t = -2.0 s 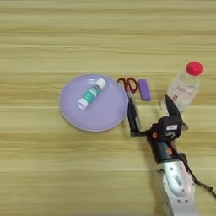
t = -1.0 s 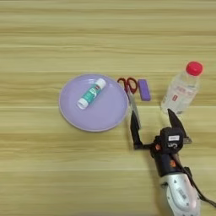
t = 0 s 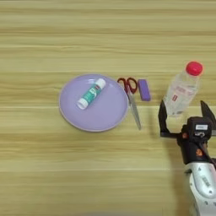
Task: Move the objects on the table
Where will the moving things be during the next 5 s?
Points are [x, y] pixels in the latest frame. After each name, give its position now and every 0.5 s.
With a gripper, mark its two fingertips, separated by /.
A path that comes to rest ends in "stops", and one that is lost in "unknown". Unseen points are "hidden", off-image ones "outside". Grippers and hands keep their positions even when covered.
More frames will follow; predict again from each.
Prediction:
clear water bottle with red cap: [182, 90] [182, 90] [182, 90] [182, 90] [182, 91] [188, 91] [204, 94] [205, 96] stops
black two-finger gripper: [162, 100]/[201, 100] [164, 92]/[202, 92] [161, 88]/[198, 88] [160, 87]/[196, 88] [164, 86]/[195, 86] [174, 87]/[199, 87] [189, 88]/[214, 90] [184, 89]/[214, 91] [185, 94]/[214, 97] [189, 108]/[214, 110] [182, 118]/[214, 119]

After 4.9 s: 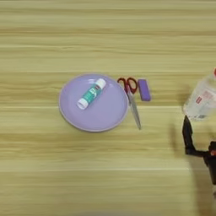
purple rectangular eraser: [144, 90] [144, 90] [144, 90] [144, 90] [144, 90] [144, 90] [144, 90] [144, 90] [146, 89] [147, 89] [151, 94]
black two-finger gripper: [186, 115]/[214, 117] [168, 129]/[207, 127] [157, 115]/[196, 109] [142, 105]/[177, 98] [131, 96]/[163, 89] [137, 92]/[168, 86] [137, 92]/[167, 87] [139, 92]/[163, 88] [141, 91]/[156, 88] [142, 90]/[153, 88] [146, 97]/[155, 94]

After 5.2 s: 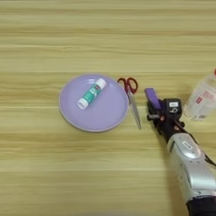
purple rectangular eraser: [153, 99] [161, 105] [167, 106] [171, 107] stops
red-handled scissors: [131, 99] [131, 99] [131, 99] [131, 99] [131, 99] [131, 99] [131, 99] [131, 99] [131, 99] [131, 99] [137, 98]
round lavender plate: [94, 103] [94, 103] [94, 103] [94, 103] [94, 103] [94, 103] [94, 103] [93, 102] [92, 101] [90, 100] [90, 100]
green and white glue stick: [91, 94] [91, 94] [91, 94] [91, 94] [91, 94] [91, 94] [91, 94] [91, 94] [90, 93] [88, 91] [88, 91]
black two-finger gripper: [148, 101]/[157, 98] [156, 107]/[165, 104] [161, 108]/[171, 106] [163, 110]/[177, 108] [154, 110]/[181, 107] [140, 109]/[174, 102] [129, 114]/[161, 103] [128, 114]/[158, 104] [125, 107]/[154, 98] [124, 99]/[153, 92] [133, 97]/[154, 92]

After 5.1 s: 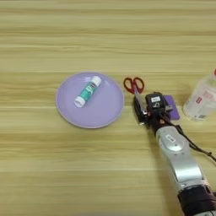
red-handled scissors: [138, 98] [151, 101] [157, 102] stops
round lavender plate: [90, 100] [90, 100] [90, 100] [90, 100] [90, 100] [90, 100] [89, 99] [90, 100] [99, 103] [109, 104] [114, 105]
green and white glue stick: [88, 91] [88, 91] [88, 91] [88, 91] [88, 91] [88, 92] [91, 93] [96, 96] [107, 100] [117, 102] [121, 102]
black two-finger gripper: [135, 97]/[154, 92] [144, 99]/[152, 97] [148, 100]/[158, 97] [136, 96]/[157, 88] [120, 95]/[149, 84] [104, 97]/[133, 82] [96, 103]/[122, 86] [91, 109]/[115, 90] [101, 112]/[125, 93] [111, 113]/[136, 93] [114, 113]/[140, 93]

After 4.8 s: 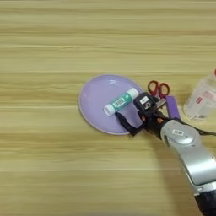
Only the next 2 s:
green and white glue stick: [121, 102] [118, 99] [115, 95] stops
black two-finger gripper: [116, 113]/[141, 93] [112, 111]/[137, 91] [109, 106]/[134, 89] [107, 103]/[134, 92] [106, 100]/[133, 96]

